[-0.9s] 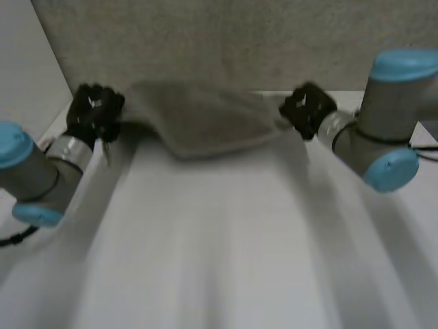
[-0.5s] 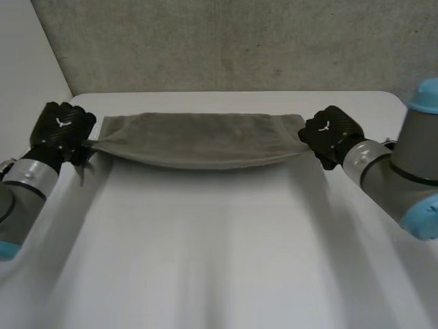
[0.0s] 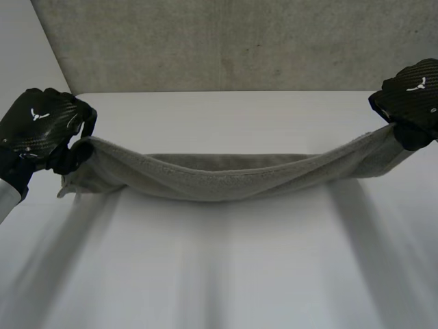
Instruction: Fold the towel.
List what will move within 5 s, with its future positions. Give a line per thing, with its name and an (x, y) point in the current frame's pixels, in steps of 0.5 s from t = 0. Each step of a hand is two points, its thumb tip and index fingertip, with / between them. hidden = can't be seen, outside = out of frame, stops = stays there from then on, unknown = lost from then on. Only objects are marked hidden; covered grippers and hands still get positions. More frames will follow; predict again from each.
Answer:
gray towel: (229, 173) (227, 180) (226, 185) (226, 186) (226, 186) (264, 190) (247, 194) (237, 195) (231, 197) (224, 200) (221, 203)
left robot hand: (89, 146)/(86, 136) (115, 156)/(116, 145) (130, 168)/(139, 139) (133, 183)/(147, 118) (131, 180)/(127, 111) (130, 181)/(125, 113) (132, 184)/(129, 116) (135, 182)/(130, 113) (172, 172)/(172, 100) (204, 192)/(204, 125) (211, 232)/(204, 175)
right robot hand: (397, 132)/(387, 119) (353, 141)/(343, 127) (331, 150)/(319, 122) (344, 191)/(328, 136) (351, 209)/(338, 184) (325, 138)/(313, 125) (278, 172)/(267, 159) (279, 175)/(270, 160) (268, 181)/(250, 137) (253, 207)/(232, 147) (248, 235)/(231, 184)

